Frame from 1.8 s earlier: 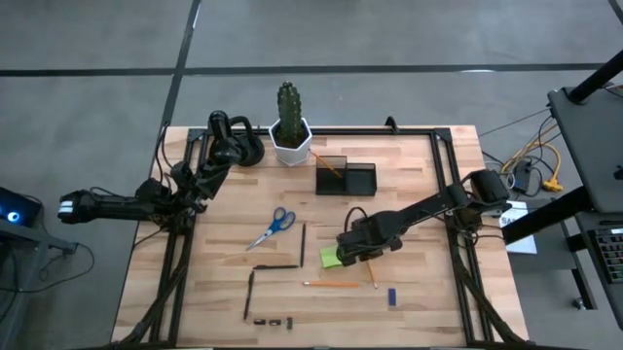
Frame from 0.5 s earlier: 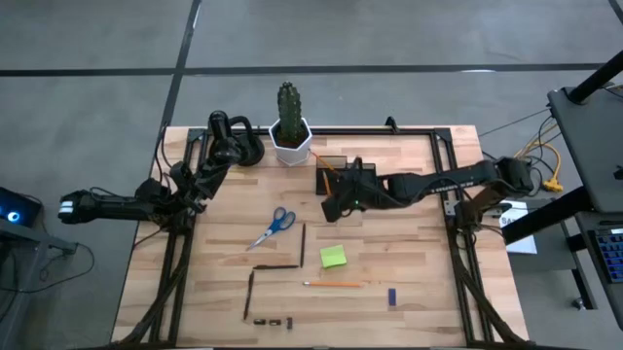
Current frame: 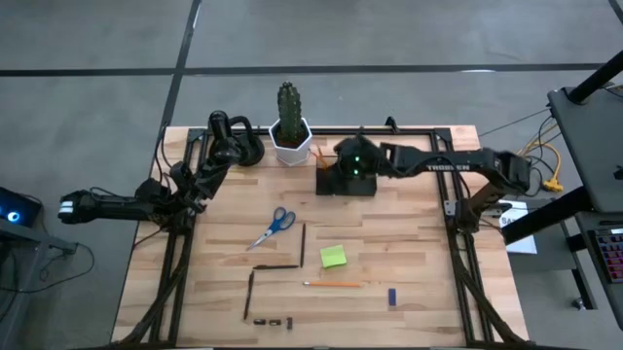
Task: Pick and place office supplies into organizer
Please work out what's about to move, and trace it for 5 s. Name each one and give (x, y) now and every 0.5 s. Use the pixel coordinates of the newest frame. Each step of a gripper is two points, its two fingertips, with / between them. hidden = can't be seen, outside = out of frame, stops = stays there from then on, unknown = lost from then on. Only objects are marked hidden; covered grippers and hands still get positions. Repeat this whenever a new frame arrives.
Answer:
orange pencil: (325, 163) (323, 144) (318, 149) (318, 153) (321, 159) (323, 162) stops
robot's right gripper: (325, 170)/(325, 170) (322, 147)/(322, 147) (314, 144)/(314, 144) (313, 148)/(313, 148) (315, 153)/(315, 153) (319, 160)/(319, 160) (323, 163)/(323, 163) (323, 164)/(323, 164) (323, 164)/(323, 163) (324, 163)/(324, 159) (326, 153)/(326, 149)

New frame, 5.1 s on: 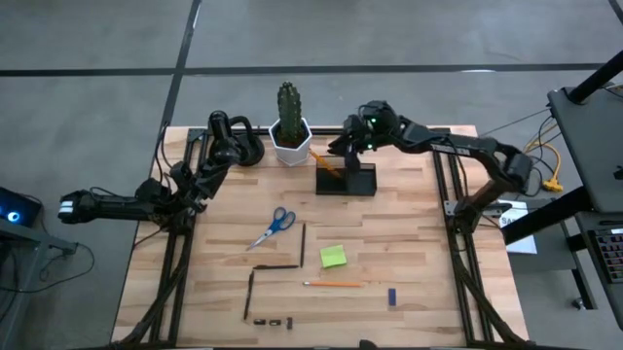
robot's right gripper: (327, 151)/(328, 147) (338, 155)/(338, 151) (339, 184)/(339, 181) (348, 217)/(350, 216) (378, 256)/(381, 256) (404, 277)/(408, 277) (389, 298)/(396, 298) (387, 297)/(399, 297) (385, 297)/(395, 296) (388, 297)/(394, 297) (390, 298)/(394, 297)

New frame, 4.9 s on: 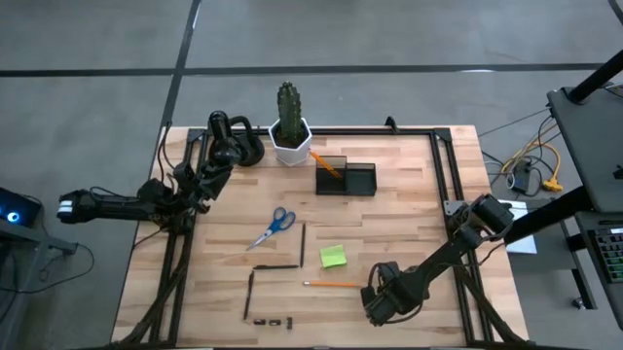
blue eraser: hidden hidden hidden hidden (364, 242) (349, 216) (338, 197) (332, 183) (330, 175) stops
robot's right gripper: (390, 298)/(394, 297) (390, 295)/(393, 295) (380, 282)/(383, 281) (370, 265)/(373, 264) (363, 242)/(365, 240) (348, 216)/(351, 214) (338, 198)/(340, 196) (332, 185)/(333, 182) (331, 177)/(331, 174) stops

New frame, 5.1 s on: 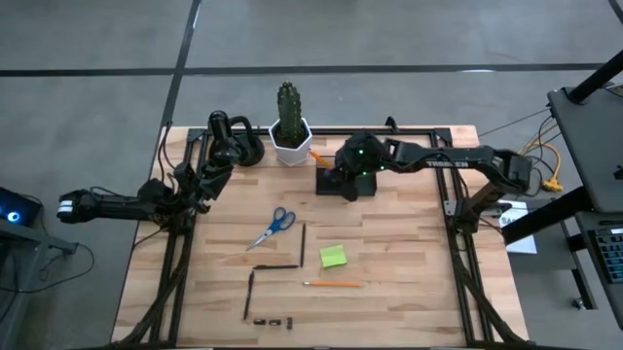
robot's right gripper: (329, 177)/(329, 174) (329, 178)/(329, 175) (330, 180)/(331, 178) (331, 182)/(332, 180) (329, 181)/(330, 178) (334, 185)/(334, 182) stops

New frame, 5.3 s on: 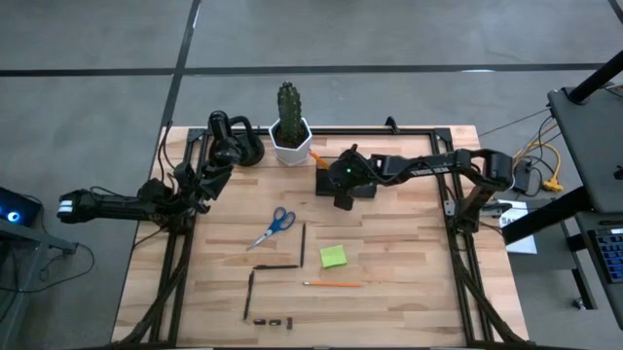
robot's right gripper: (331, 185)/(332, 180) (323, 179)/(324, 174) (323, 186)/(323, 181) (328, 201)/(328, 192) (334, 200)/(334, 192) (335, 228)/(334, 219) (334, 241)/(333, 232) (333, 256)/(333, 242) (334, 270)/(333, 256) (332, 273)/(330, 260) (333, 276)/(330, 263)

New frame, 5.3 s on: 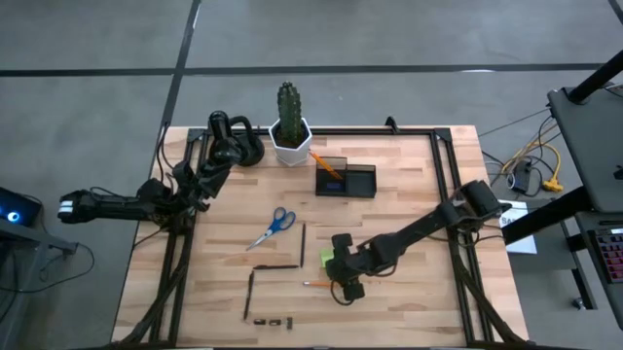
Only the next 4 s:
robot's right gripper: (334, 276)/(331, 263) (333, 271)/(331, 258) (333, 269)/(330, 257) (335, 268)/(332, 255) (335, 269)/(332, 257) (335, 265)/(333, 258) stops

